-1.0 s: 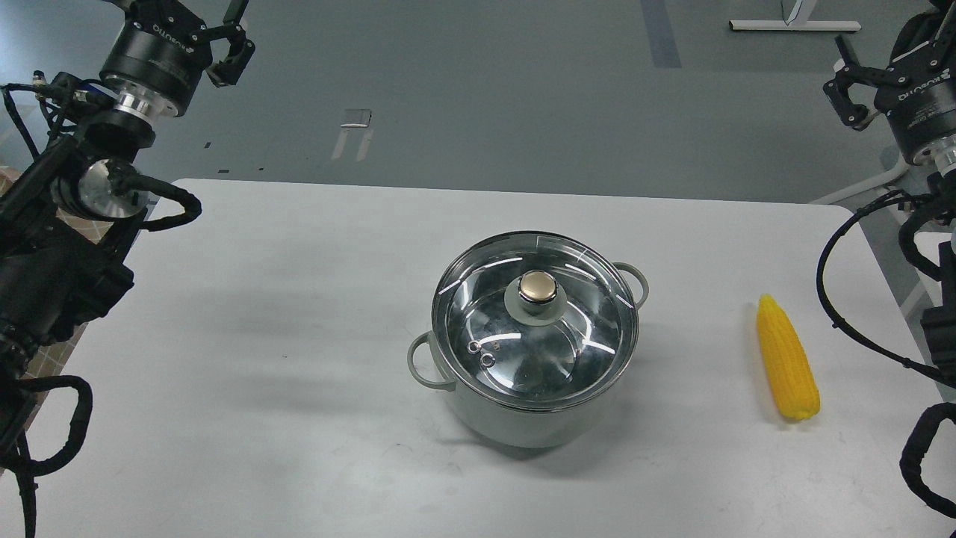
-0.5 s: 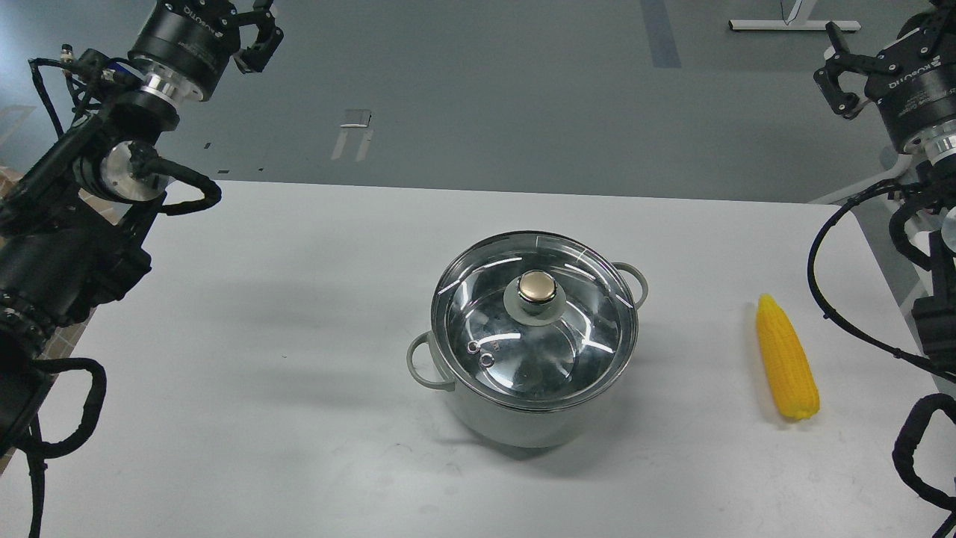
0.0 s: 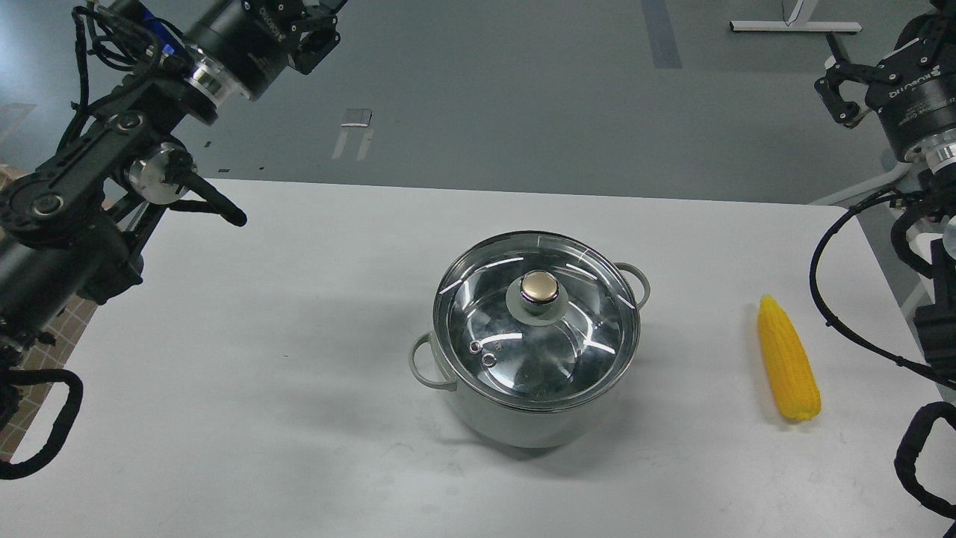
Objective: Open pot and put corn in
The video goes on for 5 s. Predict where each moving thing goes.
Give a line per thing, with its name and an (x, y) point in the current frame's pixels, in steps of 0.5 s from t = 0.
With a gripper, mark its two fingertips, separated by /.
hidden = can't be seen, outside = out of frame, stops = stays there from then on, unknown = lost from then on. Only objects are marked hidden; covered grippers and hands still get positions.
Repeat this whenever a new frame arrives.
glass pot lid with knob: (535, 318) (535, 318) (535, 318) (535, 318) (535, 313) (517, 278) (285, 245) (233, 307) (235, 331) stops
robot's left gripper: outside (531, 208)/(496, 162) (561, 287)/(534, 234) (552, 303)/(530, 262) (552, 296)/(541, 274) (526, 256)/(515, 231) (296, 193)/(280, 178) (236, 281)/(219, 272) (244, 314)/(207, 294) (242, 263)/(197, 244) outside
robot's right gripper: outside/(841, 30) outside/(845, 51) outside/(854, 46) outside/(853, 47) outside/(854, 47) outside/(854, 48) (950, 2)/(853, 57) (950, 3)/(853, 58) (952, 4)/(855, 59) outside/(865, 73) outside/(937, 80)

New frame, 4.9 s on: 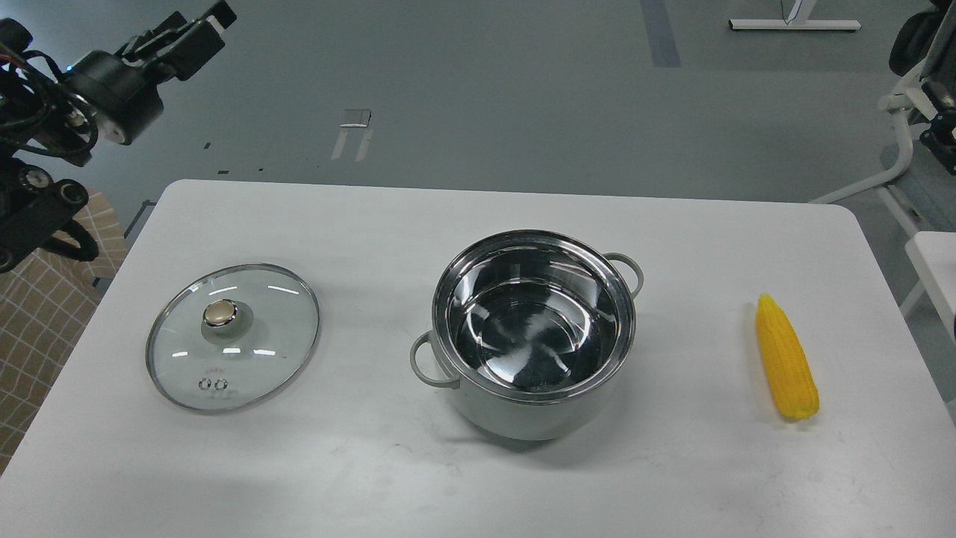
yellow corn cob: (787, 359) (787, 359) (787, 359) (787, 359) (786, 360) (799, 245) (611, 209) (552, 288) (547, 324) stops
robot's left gripper: outside/(186, 8) outside outside outside outside outside outside outside outside outside outside
robot's right gripper: outside/(935, 79) (937, 83)/(936, 144) (784, 269)/(836, 287) (752, 332)/(799, 342) (765, 355)/(781, 357) (788, 236)/(788, 236) (576, 211)/(576, 212) (539, 275)/(581, 269) (535, 275)/(582, 269) outside/(674, 2) outside

